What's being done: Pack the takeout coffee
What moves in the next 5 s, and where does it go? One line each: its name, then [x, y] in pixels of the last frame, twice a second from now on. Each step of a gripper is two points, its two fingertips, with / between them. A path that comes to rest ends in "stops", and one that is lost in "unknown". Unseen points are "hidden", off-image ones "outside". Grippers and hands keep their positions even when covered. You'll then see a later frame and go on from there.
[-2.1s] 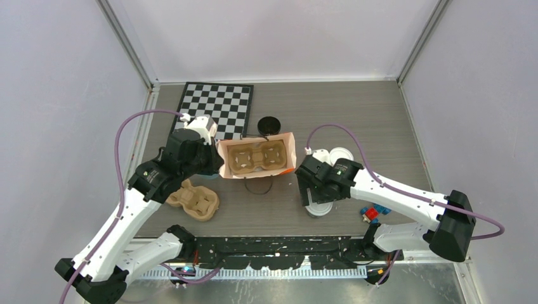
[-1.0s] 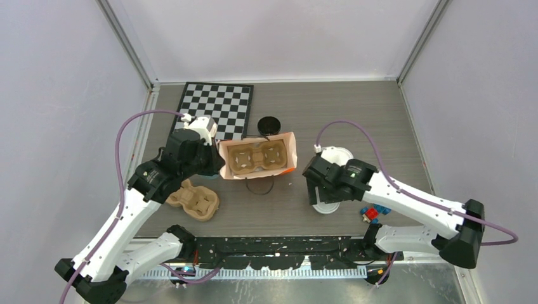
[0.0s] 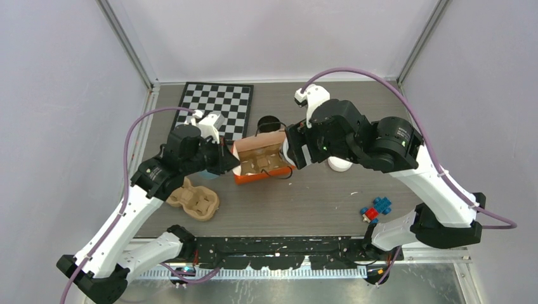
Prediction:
orange paper bag: [264, 158] [279, 165] [279, 168] [277, 172] stops
coffee cup with white lid: [297, 151] [291, 165] hidden hidden hidden hidden hidden hidden hidden hidden hidden
brown cardboard cup carrier: [262, 161] [274, 170] [276, 171] [274, 174] hidden hidden hidden hidden [276, 170] stops
robot's left gripper: [239, 161]/[239, 161] [246, 167]/[247, 167] [245, 171]/[249, 173] [237, 171]/[246, 174] [236, 171]/[242, 172] [243, 178]/[243, 178] [246, 185]/[246, 185] [249, 182]/[249, 182] [241, 180]/[246, 185] [235, 180]/[245, 183] [241, 181]/[242, 182]
robot's right gripper: [290, 153]/[314, 139] [286, 170]/[302, 150] [282, 180]/[293, 156] [283, 189]/[290, 164] [278, 196]/[284, 171] [278, 190]/[282, 164] [280, 183]/[281, 158] [288, 191]/[287, 166] [286, 194]/[286, 170] stops

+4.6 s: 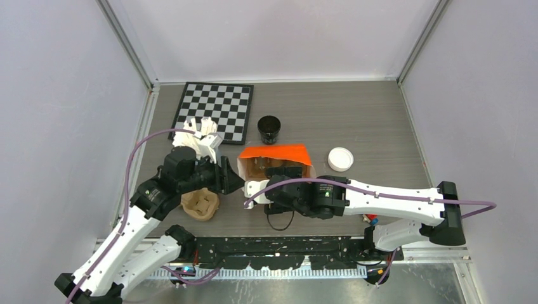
robot's left gripper: [236, 179]/[245, 182] [242, 181]/[242, 181] [243, 182]/[243, 183] [245, 182]/[245, 182] [246, 182]/[246, 182] [248, 188]/[248, 188] [248, 190]/[248, 190] [248, 190]/[248, 190] [249, 193]/[249, 193] stops
robot's right gripper: [283, 193]/[284, 170] [286, 191]/[289, 167] [290, 189]/[295, 165] [294, 193]/[296, 170] [293, 194]/[295, 170] [294, 191]/[296, 168] [290, 187]/[291, 165] [294, 185]/[295, 164] [289, 182]/[290, 161] stops

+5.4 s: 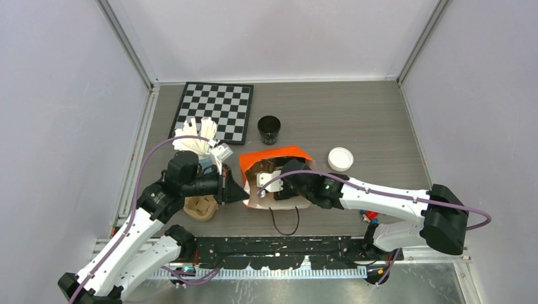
orange paper bag: [278, 177] [278, 177] [278, 176] [279, 175] [280, 178] [280, 178] [281, 179] [283, 178] [287, 176] [290, 173] [292, 167]
robot's left gripper: [249, 195]/[249, 196] [249, 195]/[249, 195] [249, 195]/[249, 195] [251, 193]/[251, 193] [250, 193]/[250, 194] [249, 194]/[250, 194] [249, 194]/[249, 194] [250, 190]/[250, 190] [252, 183]/[252, 183] [255, 175]/[255, 175] [257, 171]/[257, 171]
robot's right gripper: [289, 179]/[289, 158] [288, 178]/[289, 157] [286, 176]/[288, 156] [290, 178]/[292, 155] [292, 180]/[293, 156] [292, 182]/[294, 157] [296, 183]/[298, 159] [296, 185]/[298, 160] [298, 190]/[300, 165] [297, 188]/[300, 164] [295, 183]/[300, 162]

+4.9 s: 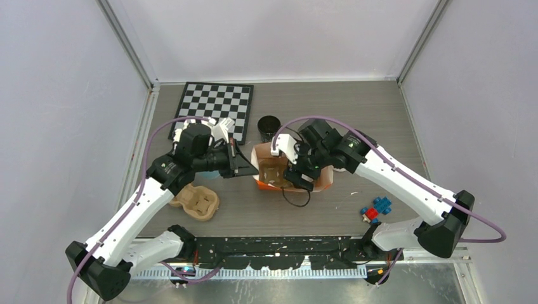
orange paper bag: [293, 167] [292, 164] [291, 162] [292, 160] [295, 146] [293, 142] [292, 142] [291, 138] stops
coffee cup with white lid: hidden [306, 164] [303, 160] [303, 162] [308, 151] [307, 141] [306, 140] hidden hidden [302, 137] [302, 137]
brown cardboard cup carrier: [288, 174] [288, 170] [288, 168] [288, 166] [292, 152] hidden hidden hidden hidden hidden hidden
robot's left gripper: [257, 171]/[258, 171] [258, 170]/[258, 170] [258, 168]/[258, 167] [254, 164]/[257, 162] [256, 155]/[262, 152] [256, 149]/[264, 146] [254, 137]/[262, 135] [248, 135]/[258, 132] [211, 133]/[237, 128] [213, 140]/[227, 139] [217, 143]/[224, 143]
robot's right gripper: [295, 186]/[300, 164] [291, 173]/[298, 154] [282, 163]/[292, 148] [277, 151]/[290, 139] [275, 146]/[289, 134] [274, 144]/[287, 132] [271, 137]/[286, 126] [272, 132]/[289, 122] [282, 126]/[302, 114] [311, 140]/[333, 128] [317, 146]/[338, 132]

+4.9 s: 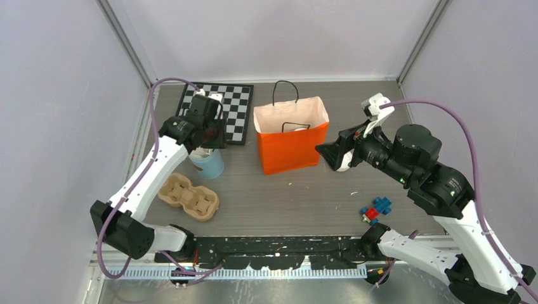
white wrapped straw: [198, 137] [200, 137] [201, 138] [210, 131] [231, 105] [261, 96] [285, 109] [291, 122] [299, 128] stops
robot's left gripper: [217, 143]/[225, 144] [214, 139]/[221, 140] [217, 140]/[218, 140] [211, 125]/[211, 125] [222, 99]/[223, 99] [244, 84]/[244, 84] [268, 98]/[268, 97] [280, 105]/[280, 104] [245, 98]/[266, 93] [215, 121]/[238, 122] [208, 129]/[230, 131]
robot's right gripper: [316, 145]/[338, 131] [320, 149]/[341, 134] [319, 149]/[340, 134] [323, 140]/[348, 127] [329, 128]/[356, 117] [331, 128]/[358, 117] [334, 129]/[361, 119] [337, 131]/[365, 121] [328, 138]/[357, 131] [340, 129]/[369, 130] [346, 126]/[375, 130]

